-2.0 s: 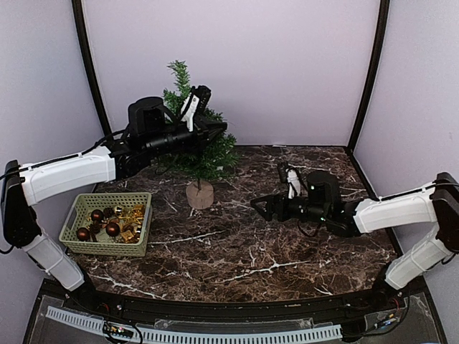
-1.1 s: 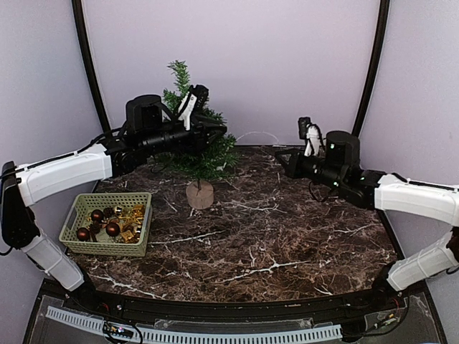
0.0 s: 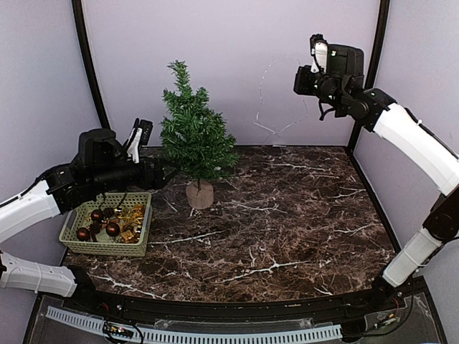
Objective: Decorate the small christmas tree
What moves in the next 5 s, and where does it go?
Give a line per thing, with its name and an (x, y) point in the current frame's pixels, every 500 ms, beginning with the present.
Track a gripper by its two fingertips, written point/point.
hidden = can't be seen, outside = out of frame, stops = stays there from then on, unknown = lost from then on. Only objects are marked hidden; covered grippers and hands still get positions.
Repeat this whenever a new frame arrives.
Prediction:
small green christmas tree: (196, 140) (196, 140) (196, 142) (196, 149) (193, 150) (195, 146) stops
thin wire string lights: (271, 111) (271, 113) (272, 114) (275, 112) (259, 116) (249, 126) (233, 155) (227, 160) (224, 164) (222, 165) (220, 166)
robot's left gripper: (163, 163)/(180, 167) (186, 183)/(203, 178) (191, 176)/(193, 176) (169, 180)/(170, 180) (164, 178)/(165, 178) (166, 175)/(166, 176) (154, 165)/(166, 167) (138, 175)/(152, 176) (156, 192)/(167, 193) (159, 192)/(169, 190) (160, 193)/(171, 191)
robot's right gripper: (299, 73)/(300, 73) (305, 85)/(305, 85) (311, 86)/(311, 86) (320, 79)/(320, 79) (320, 98)/(320, 98) (331, 117)/(331, 117) (301, 169)/(301, 170) (282, 183)/(298, 187) (279, 175)/(292, 170) (230, 198)/(248, 187) (223, 201)/(237, 193)

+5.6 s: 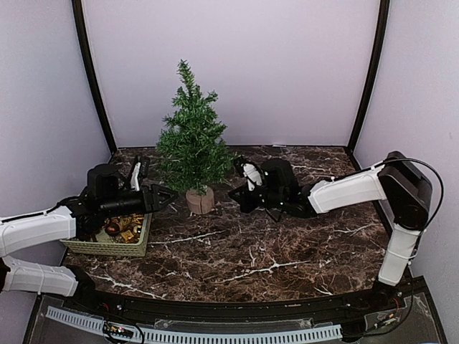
small green christmas tree: (195, 144) (195, 143) (192, 139) (192, 137) (191, 137) (191, 137) (191, 136) (189, 135) (195, 131) stops
thin wire string lights: (217, 166) (229, 162) (233, 152) (237, 144) (236, 141) (236, 138) (234, 136) (229, 135) (229, 132) stops
robot's left gripper: (170, 197)/(177, 195) (166, 189)/(166, 189) (158, 179)/(158, 179) (156, 169)/(156, 169) (139, 154)/(153, 153) (151, 175)/(163, 173) (162, 176)/(165, 176) (156, 170)/(156, 170) (165, 157)/(166, 157) (142, 148)/(156, 148) (155, 165)/(171, 164)
robot's right gripper: (230, 194)/(231, 194) (280, 179)/(281, 179) (308, 165)/(309, 165) (306, 157)/(306, 157) (305, 133)/(305, 133) (301, 134)/(301, 134) (303, 133)/(304, 133) (305, 137)/(305, 137) (293, 142)/(293, 142) (287, 142)/(287, 142) (287, 140)/(287, 140)

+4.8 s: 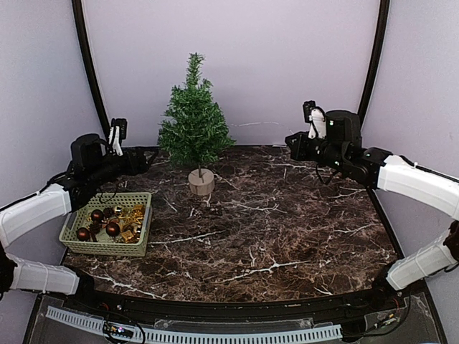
small green christmas tree: (196, 129) (196, 129) (195, 130) (185, 136) (185, 135) (188, 133) (191, 131) (191, 131) (191, 131) (181, 138) (178, 138)
thin wire string lights: (229, 131) (229, 131) (229, 131) (223, 133) (218, 133) (215, 133) (214, 133) (214, 135) (214, 135) (212, 138) (207, 144)
robot's left gripper: (141, 152)/(157, 151) (164, 171)/(176, 169) (172, 168)/(172, 168) (158, 177)/(159, 177) (150, 178)/(150, 178) (154, 160)/(155, 160) (136, 148)/(151, 147) (164, 174)/(181, 171) (174, 167)/(179, 166) (165, 171)/(166, 171) (150, 172)/(151, 172)
robot's right gripper: (286, 140)/(287, 140) (287, 140)/(287, 140) (287, 140)/(288, 140) (286, 139)/(287, 139) (280, 142)/(281, 142) (270, 143)/(270, 143) (264, 144)/(264, 144) (262, 146)/(262, 146) (263, 147)/(264, 147) (271, 148)/(271, 148) (262, 160)/(262, 160)

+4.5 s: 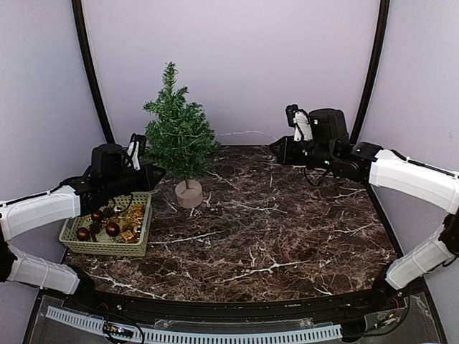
small green christmas tree: (181, 139) (178, 138) (184, 134) (189, 133) (190, 132) (191, 132) (191, 132) (191, 132) (191, 133) stops
thin wire string lights: (212, 138) (206, 144) (208, 137) (211, 126) (211, 124) (210, 123) (211, 124) (211, 125) (214, 124) (212, 123) (210, 122)
robot's left gripper: (164, 171)/(164, 171) (150, 172)/(151, 172) (157, 160)/(158, 160) (162, 156)/(163, 156) (164, 156)/(164, 156) (138, 154)/(153, 154) (165, 164)/(178, 163) (176, 163)/(185, 162) (177, 164)/(177, 164) (156, 169)/(157, 169) (156, 164)/(157, 164)
robot's right gripper: (270, 148)/(270, 148) (262, 160)/(262, 160) (256, 147)/(256, 147) (254, 115)/(254, 115) (249, 105)/(249, 105) (248, 109)/(248, 109) (250, 116)/(250, 116) (252, 115)/(252, 115) (259, 112)/(260, 112) (254, 118)/(254, 118) (244, 104)/(244, 104)

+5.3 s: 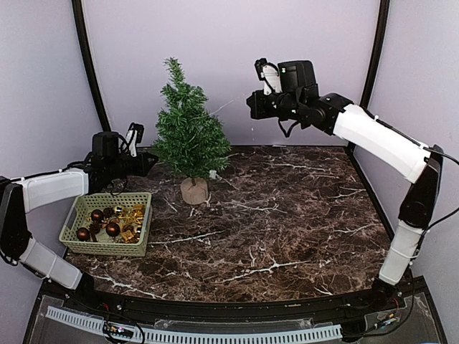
small green christmas tree: (191, 136) (191, 136) (191, 136) (191, 136) (179, 141) (185, 138) stops
thin wire string lights: (209, 122) (210, 130) (210, 133) (211, 134) (202, 136) (201, 141) (204, 131) stops
robot's left gripper: (156, 159)/(157, 159) (137, 148)/(152, 148) (161, 176)/(178, 175) (175, 174)/(176, 174) (153, 171)/(154, 171) (158, 165)/(158, 165) (142, 160)/(155, 159) (143, 168)/(158, 166) (164, 174)/(178, 179) (201, 177)/(219, 193) (210, 178)/(227, 197)
robot's right gripper: (249, 102)/(249, 102) (248, 128)/(248, 128) (248, 127)/(249, 127) (250, 128)/(250, 128) (245, 135)/(246, 135) (235, 157)/(236, 157) (237, 118)/(237, 118) (239, 125)/(239, 125) (232, 139)/(232, 139) (230, 140)/(230, 140) (232, 133)/(232, 133)

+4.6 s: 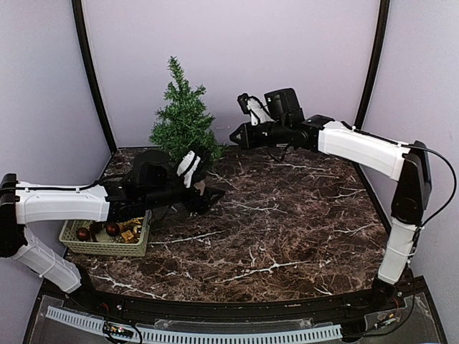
thin wire string lights: (203, 136) (203, 134) (205, 132) (206, 131) (207, 131) (206, 131) (208, 142) (217, 134) (216, 135) (214, 139) (230, 132)
robot's left gripper: (205, 175)/(223, 193) (214, 182)/(224, 194) (223, 189)/(223, 190) (223, 178)/(224, 178) (224, 172)/(224, 172) (221, 172)/(221, 172) (191, 169)/(207, 171) (156, 188)/(176, 185) (168, 183)/(169, 182) (151, 177)/(151, 177) (149, 166)/(153, 166)
robot's right gripper: (231, 138)/(231, 138) (232, 133)/(232, 133) (235, 134)/(243, 133) (275, 141)/(294, 147) (245, 186)/(255, 193) (238, 189)/(240, 192) (260, 171)/(260, 171) (307, 151)/(307, 151) (317, 150)/(317, 150) (330, 145)/(330, 145) (328, 136)/(328, 136)

